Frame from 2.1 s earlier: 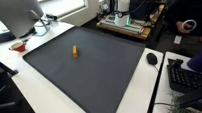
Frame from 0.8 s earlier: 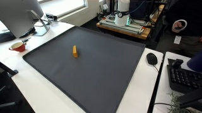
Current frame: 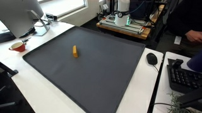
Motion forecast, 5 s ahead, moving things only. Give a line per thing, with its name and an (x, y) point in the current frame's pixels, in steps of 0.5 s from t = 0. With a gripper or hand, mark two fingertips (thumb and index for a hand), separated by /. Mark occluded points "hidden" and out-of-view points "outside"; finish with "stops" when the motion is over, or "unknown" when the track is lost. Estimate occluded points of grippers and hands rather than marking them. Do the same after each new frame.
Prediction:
white VR controller: hidden (187, 24) (190, 40) (183, 33) hidden hidden hidden (195, 26) (195, 27) (193, 30) (193, 33)
human hand on the left: (201, 36)/(200, 42) (187, 23)/(184, 29) (191, 39)/(190, 45) (188, 29)/(184, 35) (201, 15)/(200, 21) (199, 18)/(198, 25) (197, 22)/(196, 28) (196, 24)/(195, 31) (195, 24)/(193, 32) (194, 27)/(190, 34) (192, 30)/(189, 38)
gripper: outside outside/(109, 0) (101, 6)/(114, 7) (100, 17)/(113, 16) (101, 17)/(114, 16) (88, 24)/(101, 23) (81, 40)/(94, 37) (79, 42)/(91, 39) (72, 51)/(84, 49) (69, 53)/(80, 51) (68, 52)/(79, 51)

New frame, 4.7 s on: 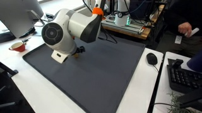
white VR controller: (191, 32) (194, 34) (195, 34) (193, 34) (192, 34) (195, 30) (198, 27) (197, 26) (196, 26) (195, 29) (194, 31)
human hand on the left: (191, 29)/(187, 37) (193, 31)/(190, 38) (195, 31)/(192, 38) (193, 31)/(190, 38) (192, 31)/(189, 38) (196, 27)/(192, 34) (199, 24)/(195, 31) (197, 23)/(192, 32) (196, 23)/(189, 33) (194, 26)/(189, 34) (193, 28)/(190, 36)
gripper: (68, 53)/(80, 51) (68, 53)/(80, 51) (70, 53)/(82, 51) (72, 53)/(82, 51) (75, 52)/(79, 52) (73, 52)/(77, 51) (69, 49)/(73, 49) (69, 49)/(73, 49) (69, 49)/(73, 49) (69, 49)/(73, 49) (71, 51)/(75, 50)

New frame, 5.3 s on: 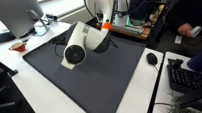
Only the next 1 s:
white VR controller: (193, 32) (195, 28) (200, 3)
human hand on the left: (192, 29)/(188, 36) (194, 25)/(191, 34) (199, 3)/(196, 8)
gripper: (72, 52)/(76, 51) (71, 53)/(78, 52) (65, 54)/(78, 52)

